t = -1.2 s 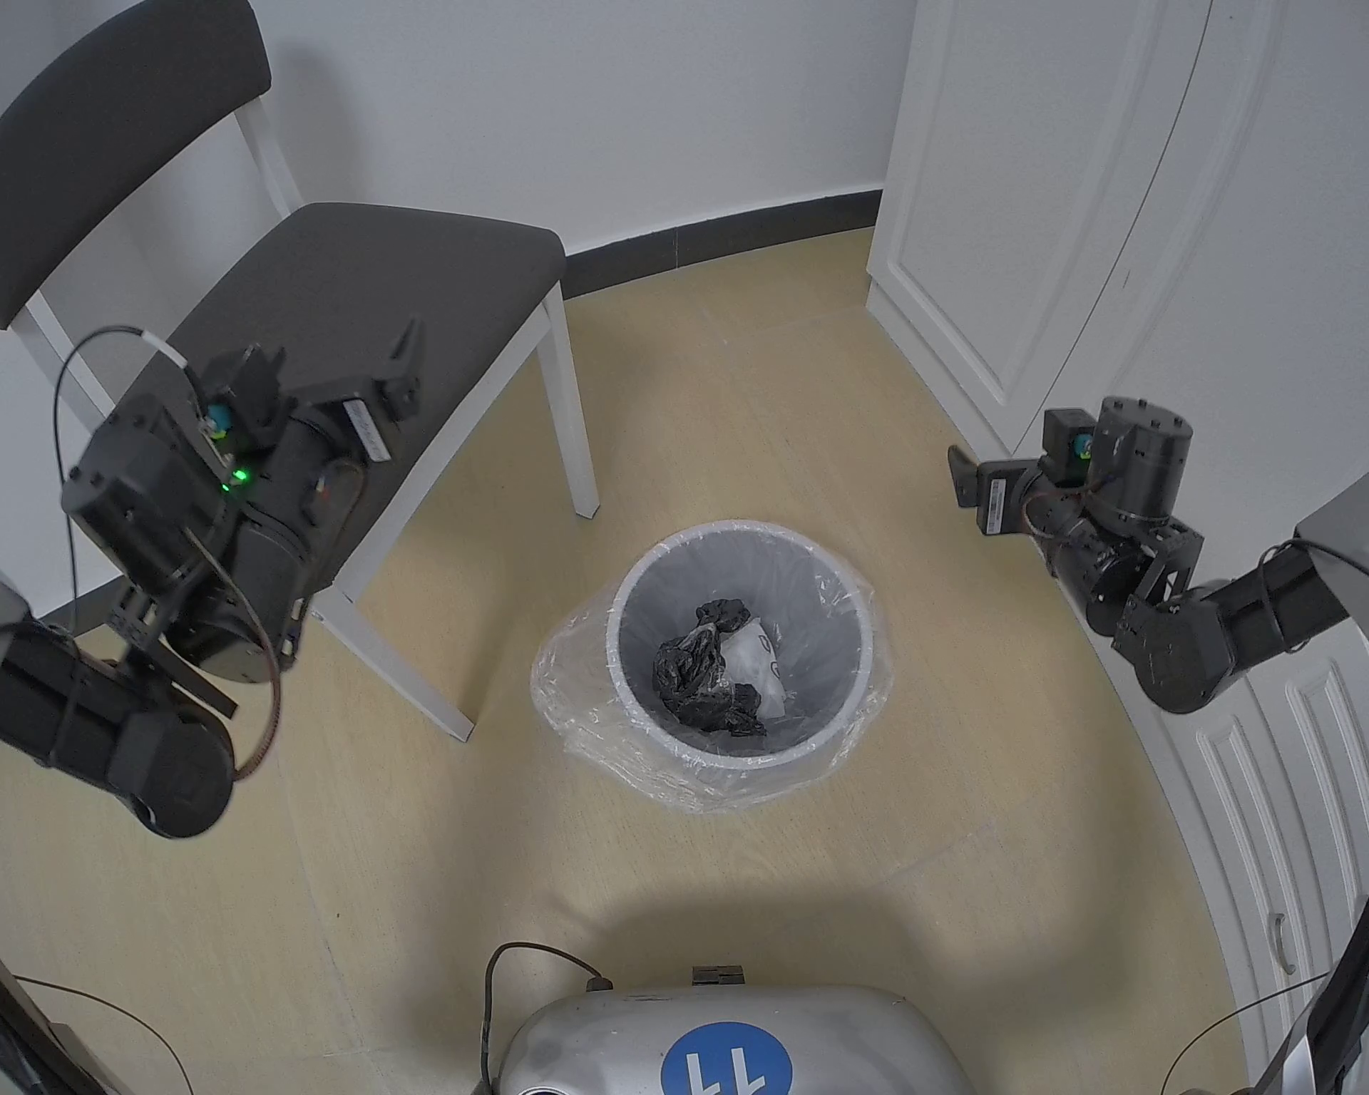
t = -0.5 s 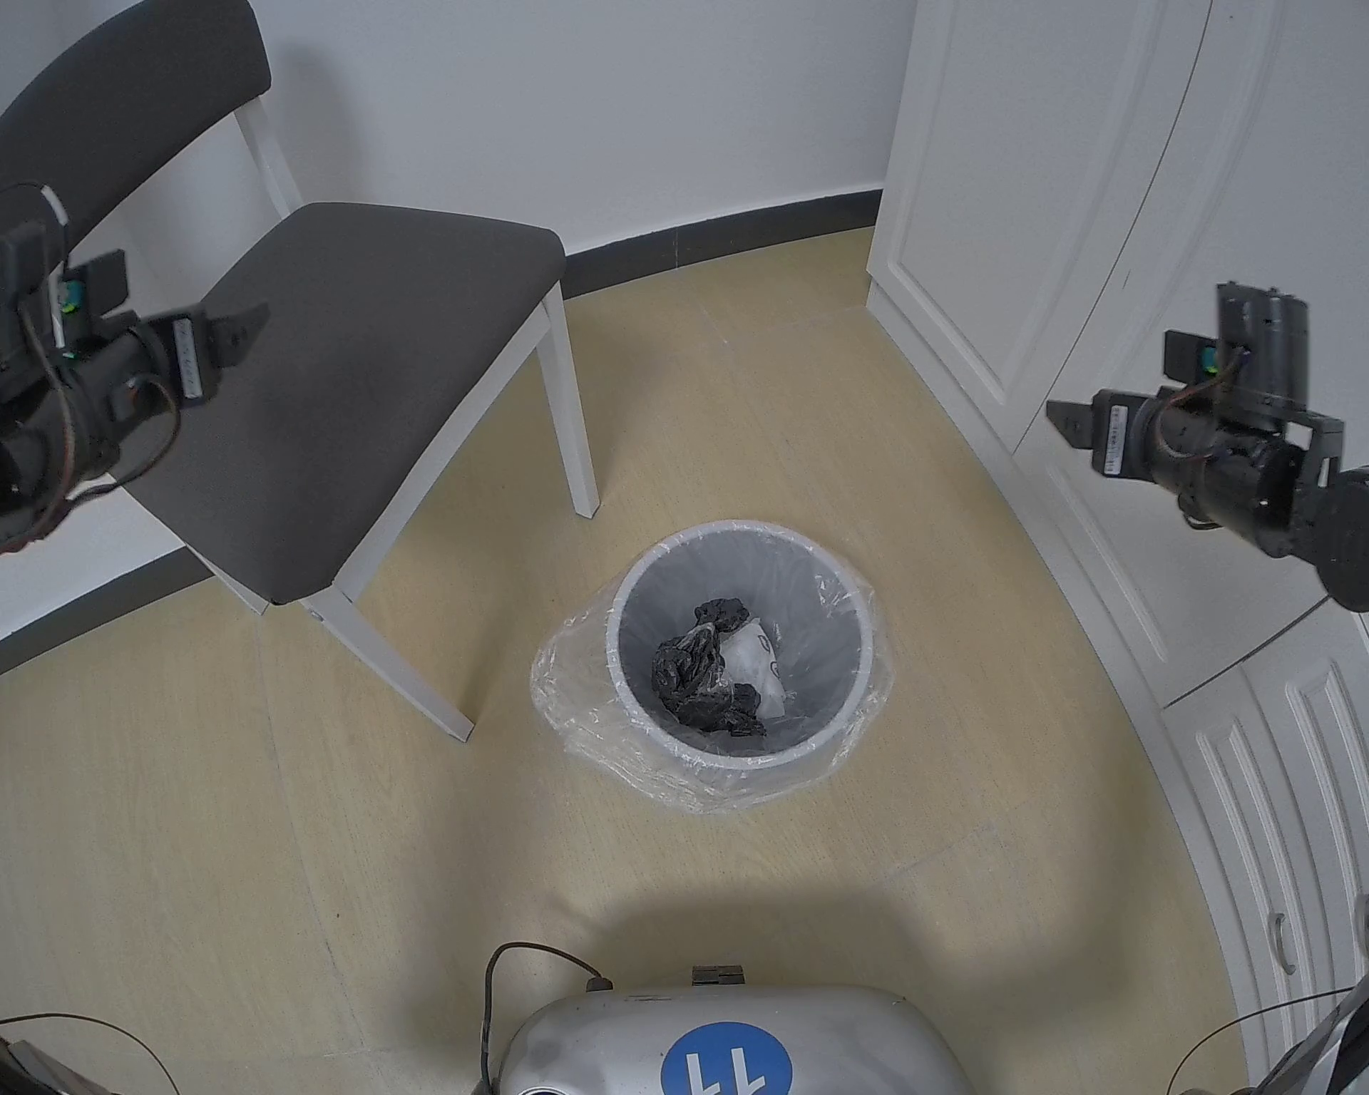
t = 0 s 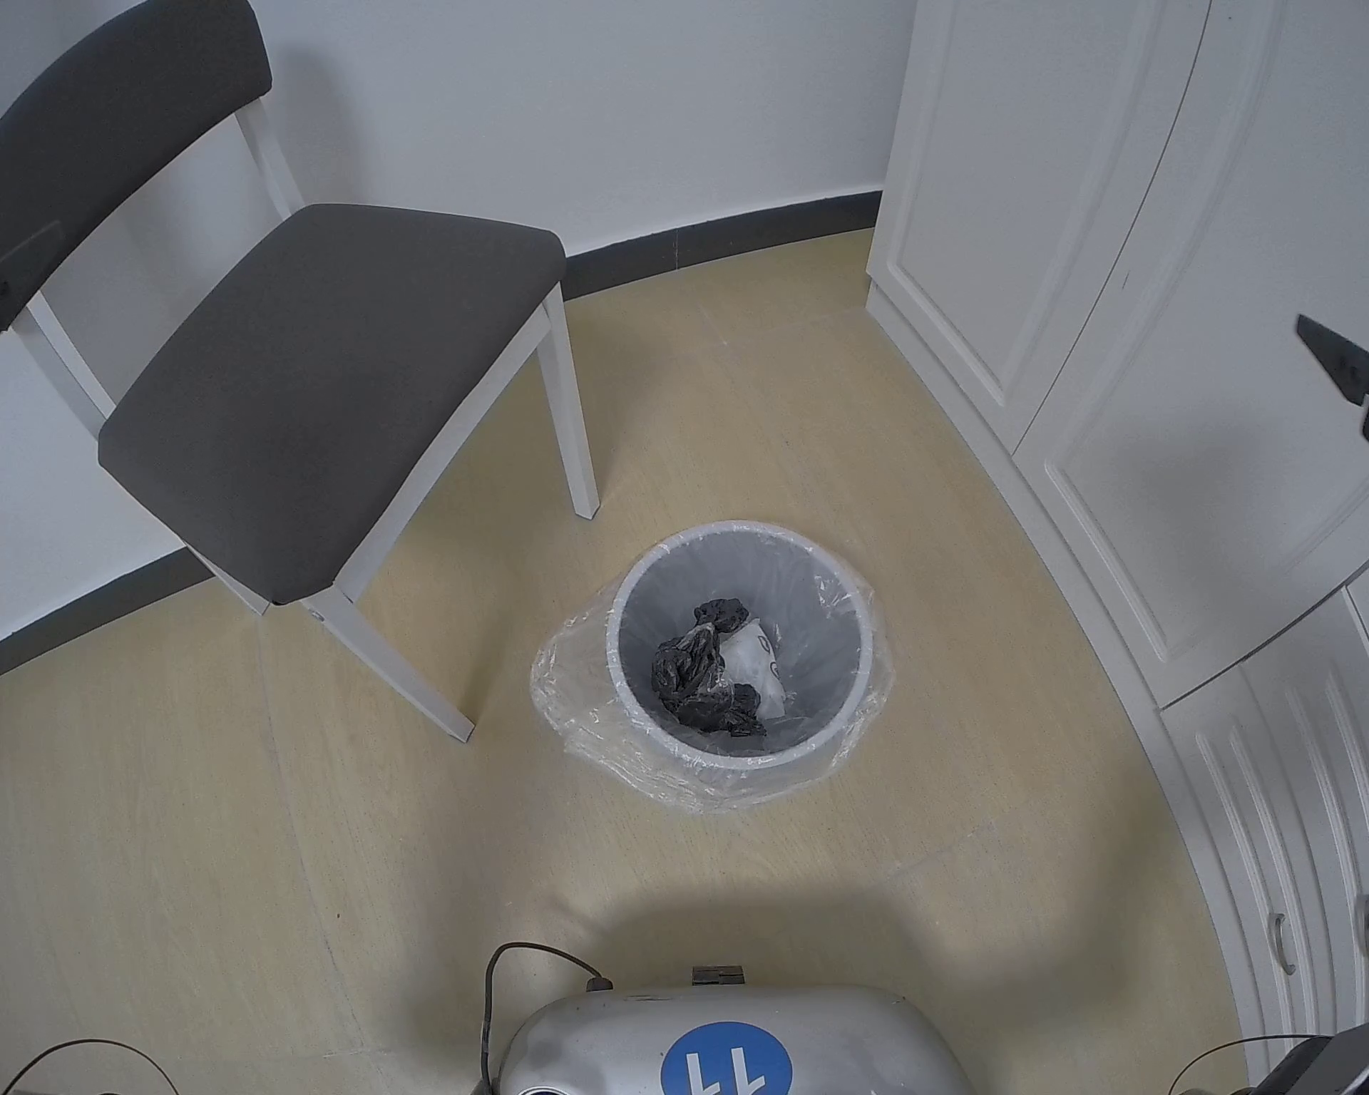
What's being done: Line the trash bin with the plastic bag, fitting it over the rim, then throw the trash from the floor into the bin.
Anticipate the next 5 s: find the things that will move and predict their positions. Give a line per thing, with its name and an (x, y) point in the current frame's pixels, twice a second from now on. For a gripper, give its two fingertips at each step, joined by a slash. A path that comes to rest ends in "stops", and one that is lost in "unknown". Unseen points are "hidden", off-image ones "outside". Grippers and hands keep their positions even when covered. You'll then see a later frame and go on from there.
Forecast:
robot's left gripper: outside/(47, 238) outside outside outside outside outside outside/(59, 888) (29, 900)/(113, 930) (54, 906)/(142, 954) (45, 906)/(134, 947) (69, 924)/(168, 976)
robot's right gripper: (1313, 323)/outside outside outside outside outside outside (1356, 850)/outside (1307, 898)/outside (1272, 934)/(1347, 882) stops

